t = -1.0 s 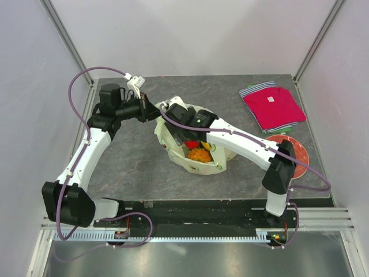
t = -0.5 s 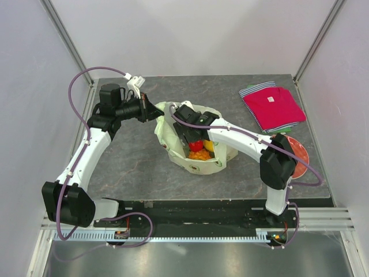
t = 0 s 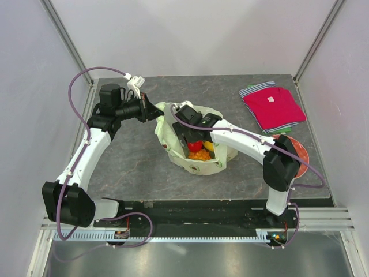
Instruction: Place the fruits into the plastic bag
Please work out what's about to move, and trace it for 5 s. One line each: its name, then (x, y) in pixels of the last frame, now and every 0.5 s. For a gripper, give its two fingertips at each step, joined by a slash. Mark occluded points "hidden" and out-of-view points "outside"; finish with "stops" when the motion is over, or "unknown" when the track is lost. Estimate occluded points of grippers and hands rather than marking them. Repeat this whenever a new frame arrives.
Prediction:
pale green avocado-print plastic bag: (195, 140) (195, 139) (195, 139) (195, 139) (195, 138) (194, 122) (195, 127) (193, 132) stops
red bell pepper: (195, 144) (195, 141) (195, 140) (195, 138) (195, 138) hidden hidden (178, 131) stops
orange toy pineapple: (199, 156) (200, 156) (200, 156) (201, 156) (201, 156) hidden hidden (189, 137) stops
yellow mango: (209, 145) (210, 145) (210, 144) (210, 145) (210, 146) hidden hidden (205, 135) stops
robot's left gripper: (164, 113)/(164, 113) (164, 113)/(164, 113) (164, 113)/(164, 113) (164, 113)/(164, 113) (164, 113)/(164, 113) (158, 77)/(158, 77) (162, 91)/(162, 91) (156, 95)/(165, 97) (136, 82)/(150, 85) (110, 93)/(127, 90) (106, 95)/(124, 94)
robot's right gripper: (185, 141)/(200, 134) (178, 136)/(196, 126) (173, 123)/(189, 112) (202, 132)/(217, 123) (210, 138)/(210, 138) (234, 83)/(234, 83) (225, 103)/(225, 103) (215, 111)/(232, 104) (231, 91)/(253, 87) (273, 93)/(293, 99) (274, 99)/(295, 104)

